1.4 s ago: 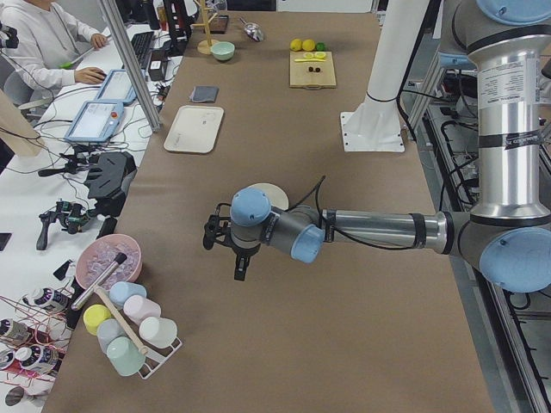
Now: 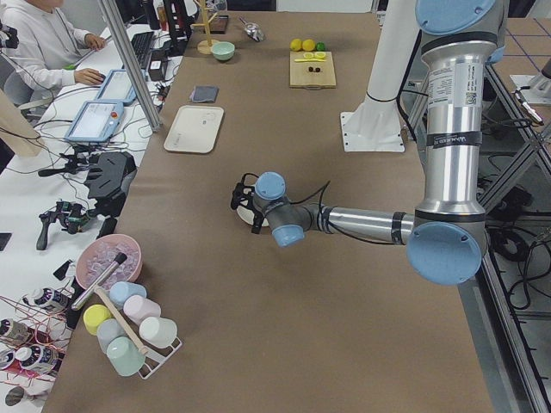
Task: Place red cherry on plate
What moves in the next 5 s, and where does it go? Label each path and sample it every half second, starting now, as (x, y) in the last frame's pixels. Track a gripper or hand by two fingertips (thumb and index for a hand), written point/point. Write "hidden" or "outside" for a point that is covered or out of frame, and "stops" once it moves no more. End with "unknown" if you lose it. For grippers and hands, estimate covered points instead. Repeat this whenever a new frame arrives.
cream round plate: (262, 203) (262, 203) (262, 203) (264, 201) (263, 191) (261, 175) (262, 153) (267, 125) (273, 104) (289, 111) (298, 116)
robot's left gripper: (256, 227)/(262, 205) (258, 238)/(264, 216) (259, 235)/(264, 214) (261, 228)/(264, 218) (266, 224)/(267, 221) (261, 207)/(261, 206) (247, 164)/(248, 162) (251, 129)/(251, 128) (280, 122)/(280, 121) (297, 125)/(297, 124) (299, 134)/(299, 133)

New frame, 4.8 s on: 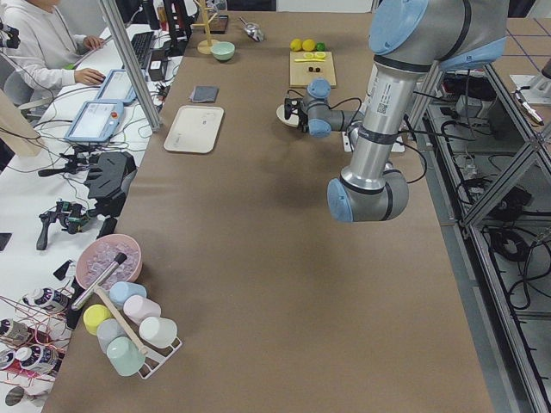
hand on the right: (95, 48)/(102, 46) (95, 48)/(102, 46) (95, 48)/(102, 46) (94, 47)/(102, 44) (65, 11)/(69, 8) (59, 6)/(63, 2) stops
robot's left gripper: (299, 129)/(299, 128) (299, 137)/(299, 136) (297, 139)/(297, 136) (283, 152)/(284, 134) (264, 167)/(267, 146) (254, 212)/(260, 188) (245, 237)/(252, 212) (246, 240)/(253, 214) stops
robot's right gripper: outside outside outside outside outside outside outside outside (294, 15)/(294, 7) (299, 37)/(301, 28) (299, 59)/(301, 50)

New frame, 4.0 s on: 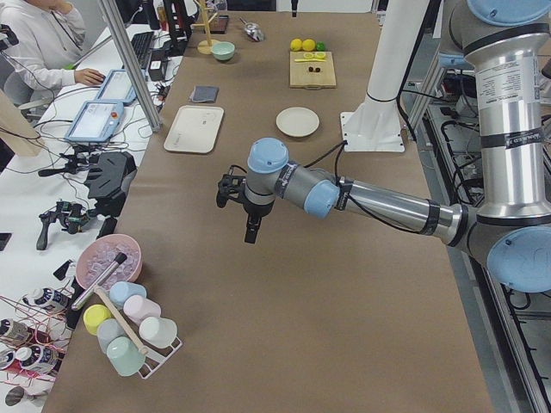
dark red cherry pair: (314, 70) (314, 70) (314, 70) (314, 70) (314, 70) (314, 70) (314, 70) (314, 70) (314, 69) (307, 58) (301, 48)
hand on the right: (59, 8)/(64, 3) (59, 8)/(63, 3) (59, 8)/(63, 3) (59, 8)/(62, 3) (58, 10)/(61, 5) (58, 9)/(62, 4) (62, 7)/(64, 2) (76, 14)/(77, 8) (100, 34)/(104, 28) (100, 36)/(106, 31) (101, 37)/(108, 35)
robot's right gripper: (294, 17)/(295, 8) (300, 39)/(302, 30) (299, 61)/(301, 51) (302, 70)/(304, 60) (309, 72)/(310, 63) (311, 73)/(312, 64) (312, 74)/(313, 66) (312, 73)/(312, 70) (312, 72)/(312, 70) (309, 64)/(310, 62) (300, 48)/(300, 47)

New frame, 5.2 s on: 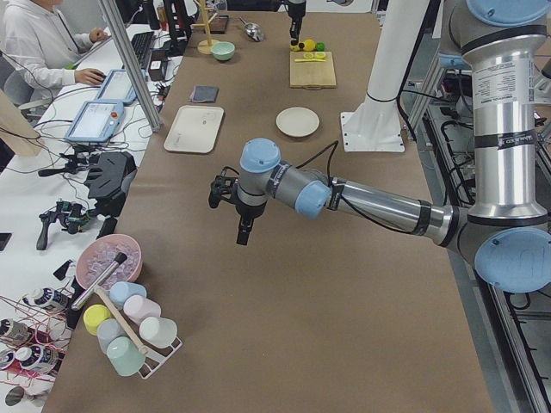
dark red cherry pair: (298, 44) (291, 68) (284, 91) (284, 112) (287, 121) (295, 118) (299, 119) stops
hand on the right: (101, 38)/(108, 36) (99, 34)/(106, 31) (97, 31)/(103, 27) (94, 32)/(100, 28) (93, 30)/(97, 26) (92, 27)/(96, 21) (93, 29)/(97, 22) (94, 31)/(98, 26) (95, 33)/(100, 28) stops
robot's left gripper: (242, 243)/(248, 217) (235, 243)/(242, 218) (235, 247)/(241, 222) (235, 251)/(241, 225) (237, 255)/(242, 229) (236, 257)/(241, 231) (237, 258)/(242, 232) (237, 258)/(242, 232) (238, 258)/(243, 232) (238, 257)/(243, 231) (241, 247)/(247, 221)
robot's right gripper: (295, 46)/(296, 44) (279, 59)/(280, 57) (281, 92)/(282, 90) (281, 117)/(281, 115) (282, 123)/(282, 121) (291, 117)/(291, 115) (300, 120)/(300, 118) (298, 122)/(299, 115) (287, 103)/(287, 90) (269, 65)/(268, 54) (267, 29)/(265, 20)

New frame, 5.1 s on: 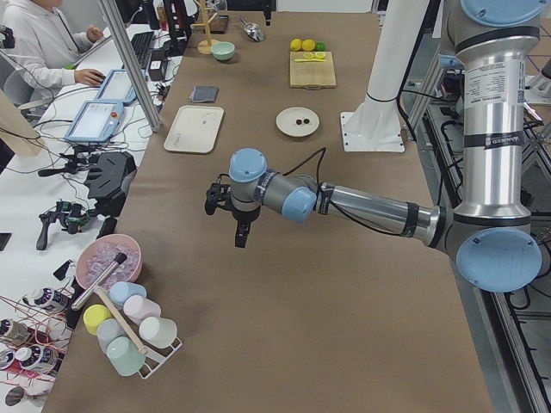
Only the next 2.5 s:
hand on the right: (97, 35)/(103, 31) (98, 36)/(105, 32) (98, 36)/(106, 33) (98, 37)/(107, 35) (98, 42)/(107, 39) (97, 46)/(107, 44)
robot's left gripper: (242, 245)/(248, 219) (246, 236)/(254, 211) (249, 256)/(255, 230) (245, 285)/(248, 257) (249, 296)/(250, 266) (253, 292)/(256, 262)
robot's right gripper: (268, 25)/(266, 16) (283, 6)/outside (286, 1)/outside outside stops

